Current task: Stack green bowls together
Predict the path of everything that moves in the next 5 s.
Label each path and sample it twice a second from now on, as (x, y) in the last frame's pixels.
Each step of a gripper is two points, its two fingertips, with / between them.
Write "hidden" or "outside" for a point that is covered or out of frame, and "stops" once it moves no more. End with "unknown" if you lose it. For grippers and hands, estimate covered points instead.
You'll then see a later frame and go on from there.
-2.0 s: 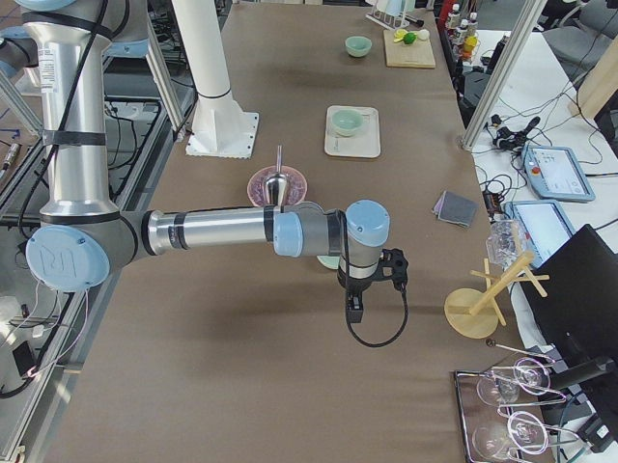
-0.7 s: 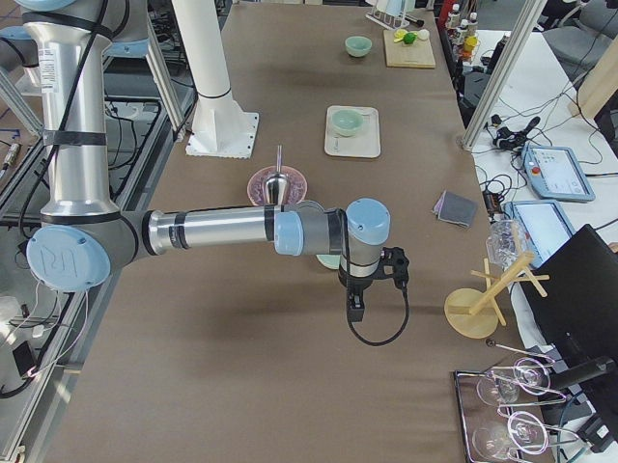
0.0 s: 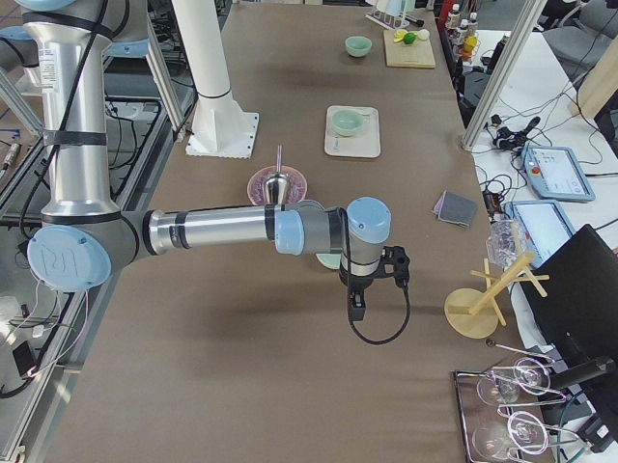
light green bowl: (335, 249) (335, 249) (335, 249) (335, 249) (335, 249) (335, 249) (335, 249) (335, 249) (335, 249) (340, 242) (360, 203)
robot's left gripper: outside outside outside outside outside (357, 2)/(356, 9) stops
robot's right gripper: (350, 282)/(353, 315) (350, 281)/(353, 314) (350, 276)/(354, 309) (349, 258)/(356, 288) (352, 236)/(359, 264) (352, 232)/(360, 257) (356, 250)/(363, 275) (349, 252)/(356, 275) (345, 258)/(350, 272) (346, 260)/(346, 261) (363, 221)/(364, 222)

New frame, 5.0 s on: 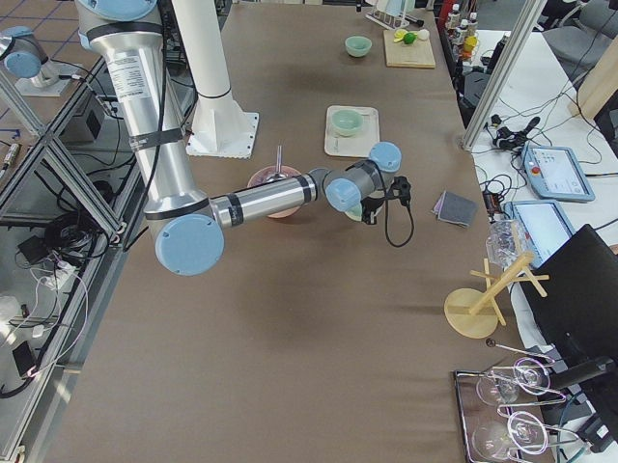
light green bowl: (360, 203) (367, 158) (361, 132) (355, 110) (353, 112) (350, 114) (348, 117) stops
robot's left gripper: (361, 4)/(359, 11) (362, 9)/(360, 17) (365, 15)/(363, 23) (367, 18)/(366, 26) (368, 19)/(367, 27) (368, 20)/(367, 29) (368, 22)/(367, 30) (367, 23)/(367, 31) (367, 24)/(366, 32) (365, 29)/(364, 37) (361, 36)/(359, 42)
robot's right gripper: (363, 221)/(364, 222) (367, 168)/(367, 169) (362, 139)/(362, 140) (353, 121)/(352, 122) (351, 118)/(351, 119) (347, 119)/(347, 120) (346, 121)/(345, 122) (344, 121)/(344, 123) (349, 109)/(344, 125) (360, 116)/(355, 136) (366, 126)/(362, 146)

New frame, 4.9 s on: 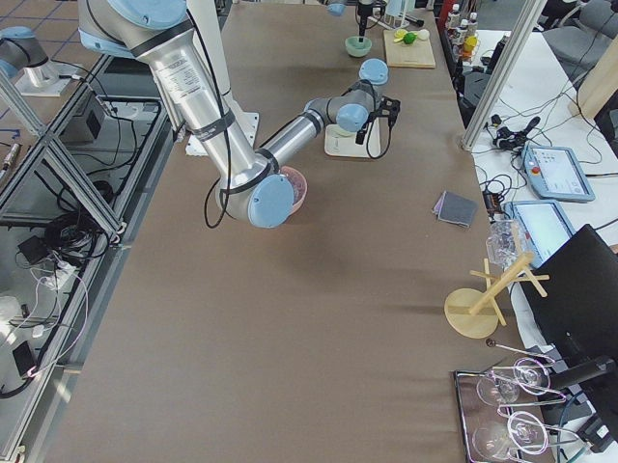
light green bowl: (358, 45) (360, 46) (362, 47) (360, 70) (357, 90) (349, 101) (346, 107) (347, 111) stops
robot's left gripper: (361, 34)/(360, 41) (360, 40)/(359, 42) (363, 40)/(363, 41) (366, 55)/(366, 55) (355, 83)/(355, 83) (346, 92)/(346, 93) (345, 99)/(345, 99) (346, 100)/(346, 100) (350, 92)/(349, 98) (358, 71)/(357, 78) (369, 36)/(364, 44)
robot's right gripper: (365, 123)/(360, 143) (371, 134)/(366, 155) (377, 146)/(373, 168) (382, 177)/(380, 202) (377, 205)/(377, 230) (374, 216)/(375, 242) (374, 218)/(374, 245) (374, 219)/(374, 245) (374, 218)/(375, 245) (377, 226)/(379, 253) (377, 243)/(382, 272)

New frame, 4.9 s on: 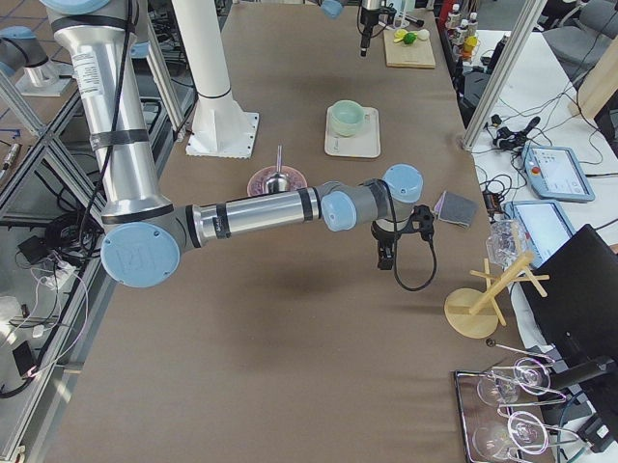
robot's left gripper: (366, 47)/(362, 54) (371, 13)/(364, 21) outside outside outside outside stops
robot's right gripper: (377, 237)/(381, 266) (377, 263)/(383, 293) (375, 280)/(384, 312) (368, 292)/(375, 325) stops

